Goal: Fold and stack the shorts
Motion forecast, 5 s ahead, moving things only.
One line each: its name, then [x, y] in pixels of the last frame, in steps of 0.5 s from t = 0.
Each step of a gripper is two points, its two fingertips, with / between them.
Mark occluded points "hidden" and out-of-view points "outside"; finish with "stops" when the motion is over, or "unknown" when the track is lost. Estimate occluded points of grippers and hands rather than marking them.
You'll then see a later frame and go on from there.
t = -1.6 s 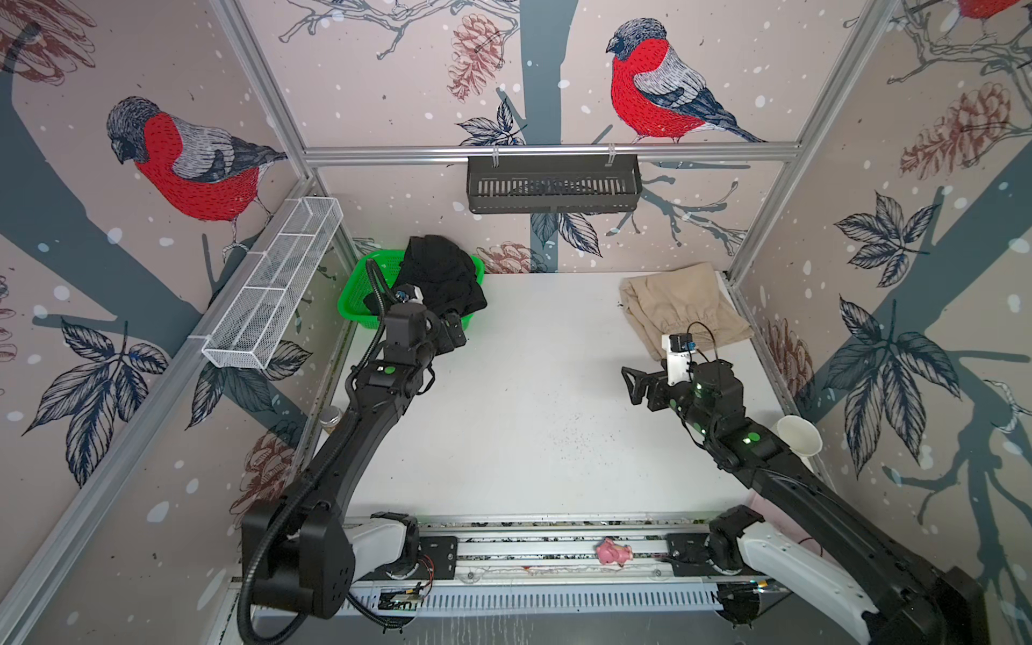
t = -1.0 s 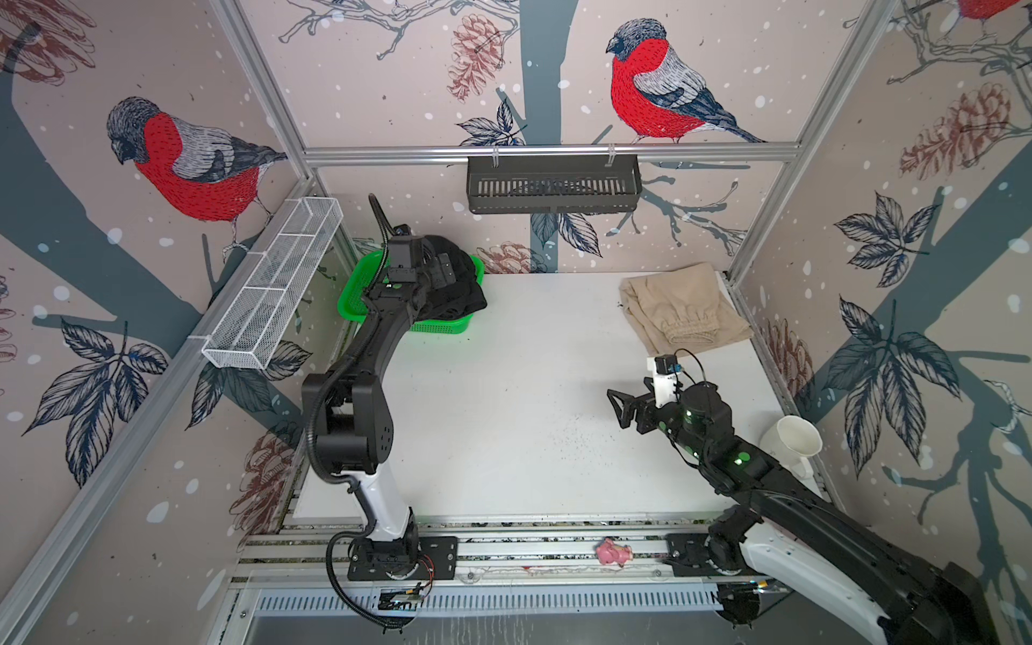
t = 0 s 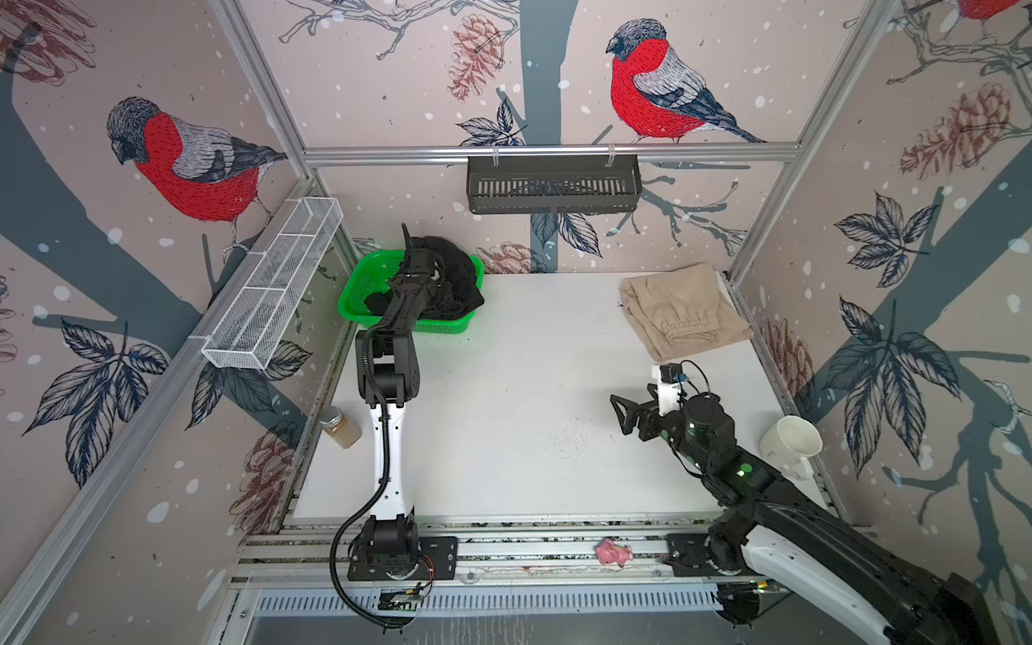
black shorts: [435, 279] [437, 281] [450, 271] [500, 295] [558, 363] [575, 380] [579, 384] [572, 382] [552, 380] [562, 392] [572, 405]
robot's left gripper: [440, 301]/[449, 300] [434, 278]/[436, 277] [441, 209]/[443, 209] [513, 199]/[515, 199] [525, 303]/[527, 303] [596, 327]/[621, 333] [475, 326]/[513, 324] [443, 358]/[479, 349] [442, 359]/[478, 350] [476, 373]/[508, 370] [517, 363]/[546, 373]
robot's right gripper: [612, 397]/[647, 387] [614, 396]/[648, 386] [610, 392]/[644, 382] [606, 381]/[640, 370] [607, 392]/[641, 378] [632, 370]/[669, 369] [549, 373]/[582, 352] [551, 383]/[559, 376] [556, 340]/[558, 338] [594, 381]/[618, 373] [600, 359]/[630, 353]

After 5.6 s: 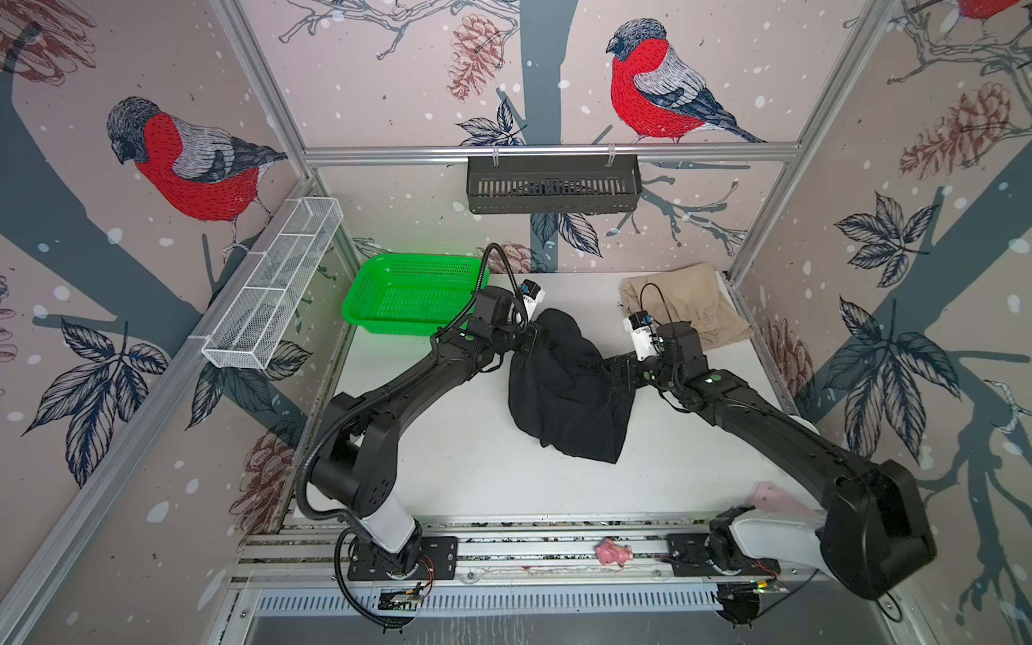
black shorts: [569, 389] [556, 382] [540, 385] [531, 393] [531, 395] [531, 395] [531, 395] [534, 395] [534, 397] [534, 398] [544, 390]
robot's left gripper: [544, 329]/[546, 331] [545, 333]/[547, 335] [491, 311]/[495, 312] [455, 357]/[494, 355] [418, 382]/[454, 368] [424, 378]/[459, 366] [421, 364]/[454, 354] [451, 357]/[480, 357] [436, 364]/[468, 360] [445, 370]/[469, 365] [469, 346]/[471, 345]
robot's right gripper: [600, 364]/[629, 356] [574, 361]/[598, 346] [600, 327]/[602, 326] [609, 380]/[638, 373] [525, 348]/[549, 328] [512, 349]/[525, 331] [520, 332]/[521, 330] [540, 343]/[541, 341] [544, 350]/[545, 348] [543, 349]/[544, 347] [562, 333]/[564, 331]

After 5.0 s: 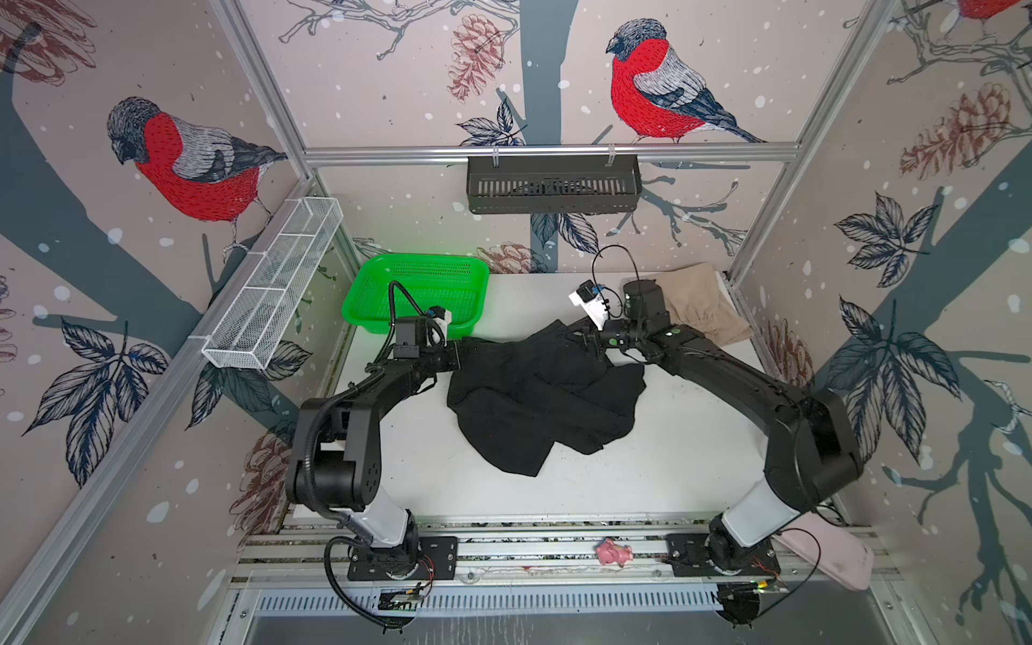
black shorts: [543, 393] [559, 341] [567, 339] [563, 349] [566, 327] [561, 362] [551, 383] [545, 395] [546, 398] [548, 398] [564, 389]
robot's left gripper: [468, 350]/[470, 350] [493, 271]/[495, 272] [479, 277]/[482, 279] [493, 244]/[496, 244] [486, 288]/[489, 290] [469, 359]/[502, 372] [448, 374]/[485, 371] [441, 399]/[477, 390] [438, 396]/[473, 385] [441, 399]/[475, 390] [452, 405]/[484, 398]
robot's right gripper: [559, 335]/[560, 333] [632, 280]/[635, 278] [675, 283]/[678, 281] [636, 246]/[639, 245] [656, 286]/[658, 284] [654, 372]/[684, 356] [558, 364]/[586, 348] [544, 411]/[565, 395] [543, 438]/[559, 421] [506, 365]/[525, 351] [553, 339]/[566, 336]

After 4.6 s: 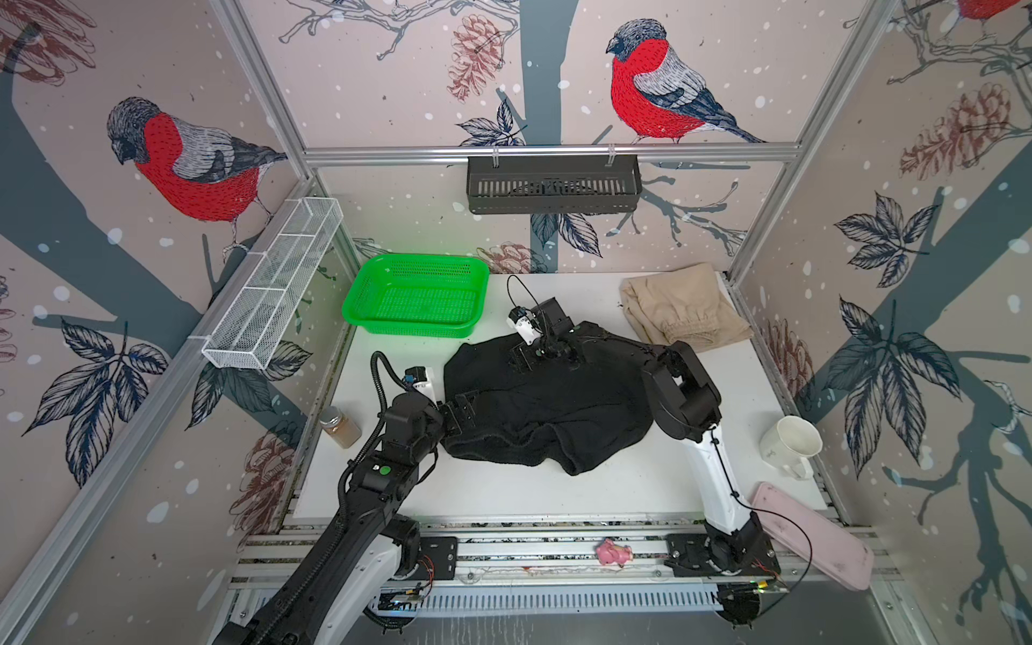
black shorts: [548, 398] [566, 388] [570, 385] [564, 388] [545, 417] [542, 421] [545, 418] [558, 408] stops
robot's left gripper: [443, 402]/[476, 393] [454, 406]/[486, 399] [466, 419]/[497, 412] [469, 392]/[498, 384] [451, 352]/[480, 344] [439, 359]/[470, 350] [474, 382]/[502, 377] [478, 388]/[505, 382] [465, 375]/[495, 369] [456, 440]/[484, 424] [472, 458]/[491, 447]
robot's right gripper: [507, 362]/[525, 351] [566, 333]/[579, 331] [571, 375]/[593, 366] [552, 462]/[569, 442] [486, 478]/[498, 454] [514, 358]/[532, 346] [537, 334]/[553, 329] [583, 304]/[601, 303] [621, 346]/[647, 348] [632, 442]/[660, 454] [645, 448]/[647, 449]

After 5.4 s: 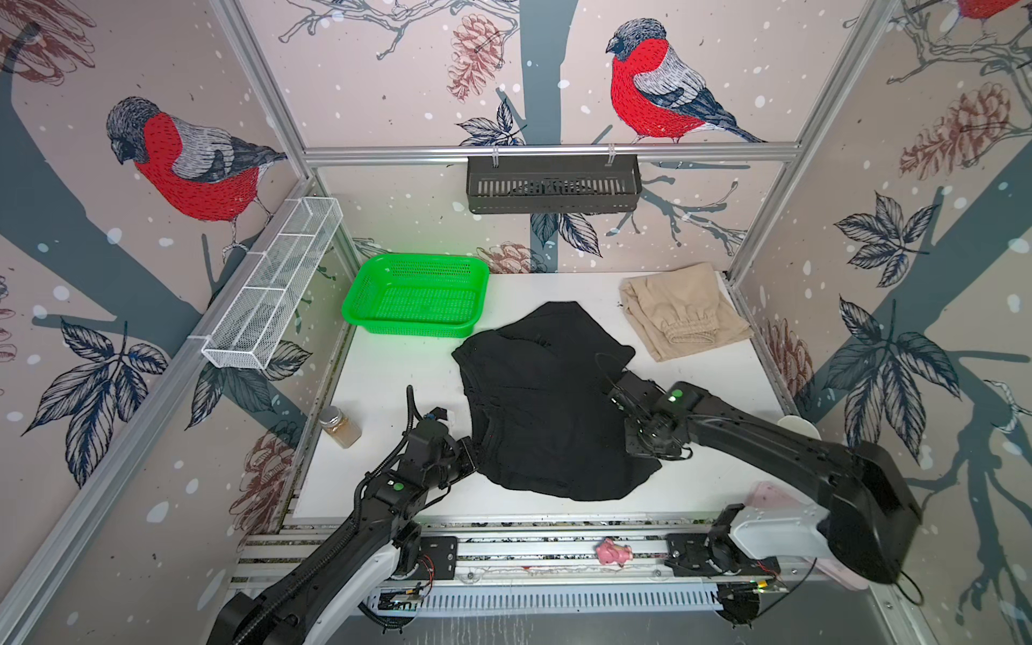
black shorts: [553, 406] [555, 408] [554, 403] [554, 397] [553, 392] [560, 393] [556, 391] [555, 390] [550, 380] [549, 374] [548, 367]
robot's left gripper: [484, 450]/[485, 450] [477, 452]/[478, 451] [476, 448]/[477, 447] [473, 444]/[474, 443] [466, 417]/[467, 416] [463, 420]/[464, 419] [458, 417]/[459, 416] [462, 417]/[464, 417] [453, 394]/[454, 393] [449, 385]/[450, 384] [452, 383]/[453, 382]
robot's right gripper: [640, 447]/[646, 448] [645, 435]/[674, 438] [638, 477]/[666, 490] [640, 472]/[661, 487] [674, 429]/[676, 430] [685, 370]/[687, 371] [676, 378]/[678, 378] [672, 355]/[674, 355] [637, 302]/[638, 302] [621, 292]/[623, 292] [615, 294]/[616, 293]

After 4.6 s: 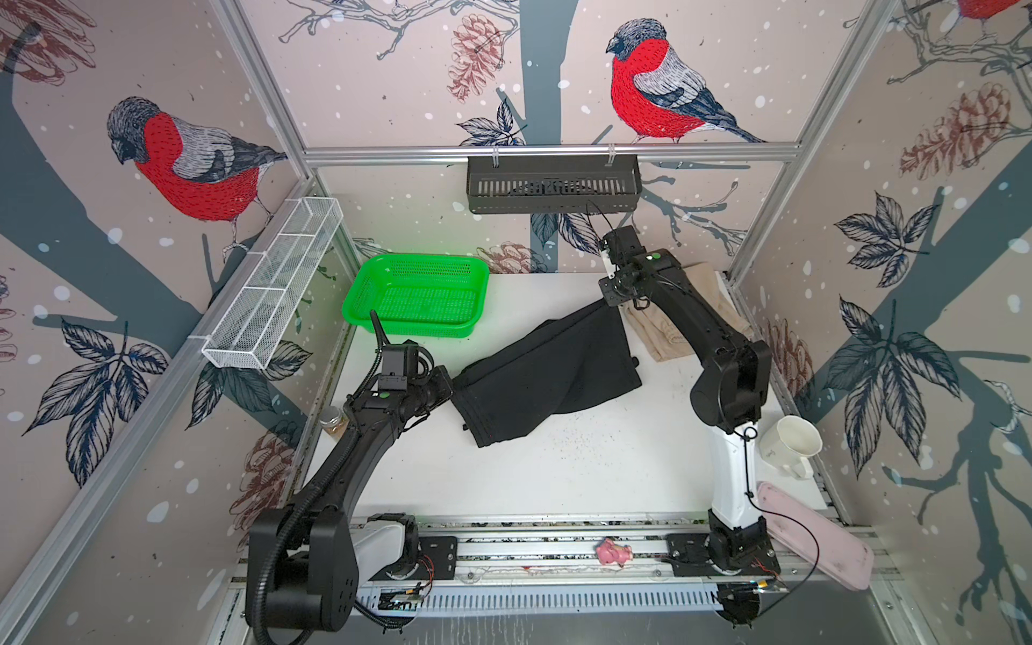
black shorts: [548, 372] [548, 366] [547, 359] [545, 339] [549, 341] [552, 359] stops
robot's left gripper: [451, 385]/[452, 384] [453, 379]/[454, 379] [451, 365]/[452, 364] [448, 348]/[449, 348] [447, 353]/[449, 352] [446, 383]/[448, 383] [449, 380]/[450, 380] [460, 373]/[461, 372] [459, 374]/[460, 373] [431, 355]/[462, 340] [483, 333]/[514, 325]
robot's right gripper: [618, 291]/[620, 290] [615, 293]/[617, 292] [614, 283]/[616, 283] [637, 259]/[639, 258] [652, 262]/[654, 261] [671, 295]/[674, 295] [651, 290]/[653, 289] [623, 281]/[624, 281] [616, 288]/[617, 287] [608, 286]/[633, 280] [598, 287]/[625, 283]

